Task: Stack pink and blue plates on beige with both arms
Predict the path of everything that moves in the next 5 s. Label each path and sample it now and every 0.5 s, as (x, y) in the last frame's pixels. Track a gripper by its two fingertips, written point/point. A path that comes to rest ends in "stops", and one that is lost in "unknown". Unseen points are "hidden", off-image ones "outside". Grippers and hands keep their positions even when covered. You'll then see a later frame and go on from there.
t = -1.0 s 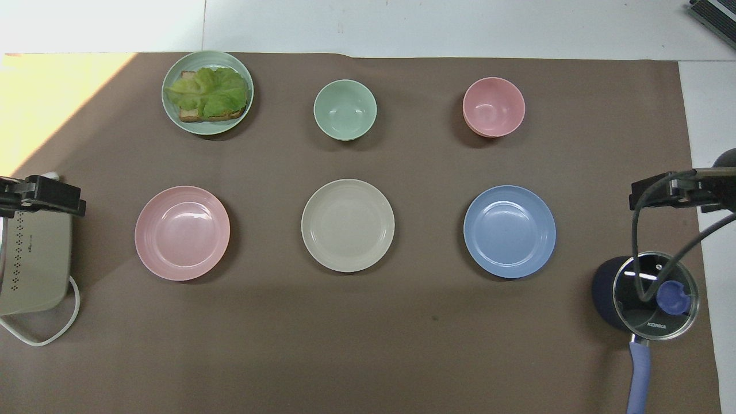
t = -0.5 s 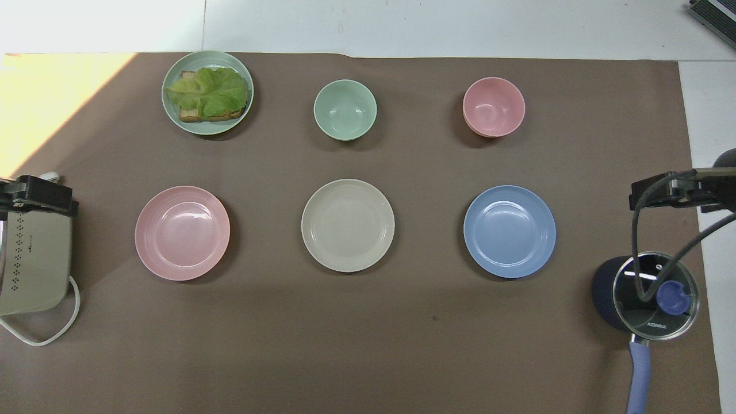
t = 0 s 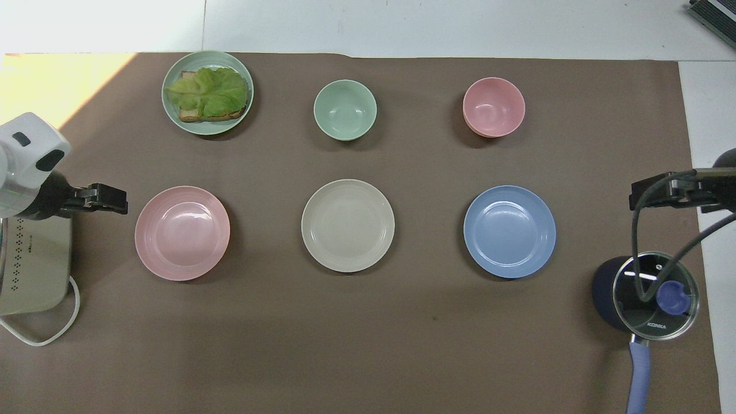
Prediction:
pink plate: (182, 232) (182, 232) (182, 232) (182, 232) (182, 233) (190, 238) (237, 230) (305, 224) (344, 224) stops
robot's left gripper: (122, 206)/(70, 211) (141, 211)/(95, 217) (137, 212)/(93, 220) (154, 236)/(113, 243) (148, 242)/(130, 246) (137, 250)/(133, 251) (160, 241)/(158, 241) (267, 237)/(265, 237) (310, 236)/(304, 239) (283, 210)/(248, 228) (162, 175)/(112, 183)
robot's right gripper: (702, 204)/(635, 202) (703, 204)/(635, 202) (703, 204)/(635, 202) (703, 204)/(635, 202) (703, 204)/(635, 202) (704, 204)/(637, 202) (706, 204)/(639, 202) (709, 205)/(641, 201) (709, 205)/(641, 201) (704, 202)/(637, 199) (632, 198)/(579, 196)

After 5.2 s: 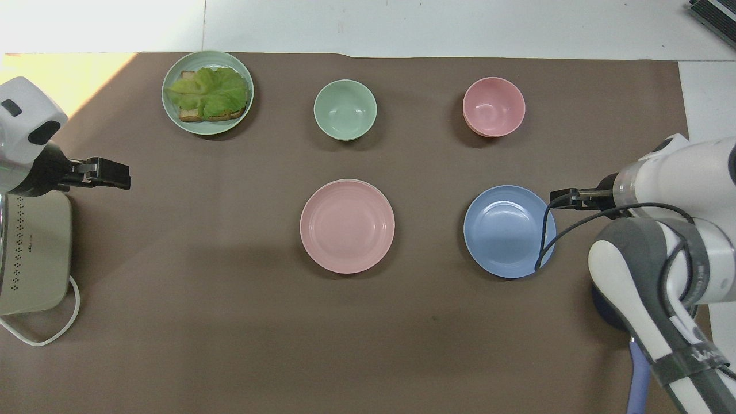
blue plate: (509, 231) (509, 231) (509, 231) (497, 223) (452, 212) (376, 221) (345, 228) stops
robot's left gripper: (125, 181)/(68, 183) (104, 184)/(41, 186) (98, 184)/(35, 187) stops
robot's right gripper: (605, 203)/(557, 202) (575, 225)/(537, 224) (562, 231)/(536, 228) (547, 226)/(546, 226) (502, 207)/(501, 207) (420, 222)/(418, 221) (399, 231)/(386, 229) (463, 211)/(420, 206) (621, 193)/(569, 180) (713, 205)/(646, 193) (708, 190)/(641, 180)

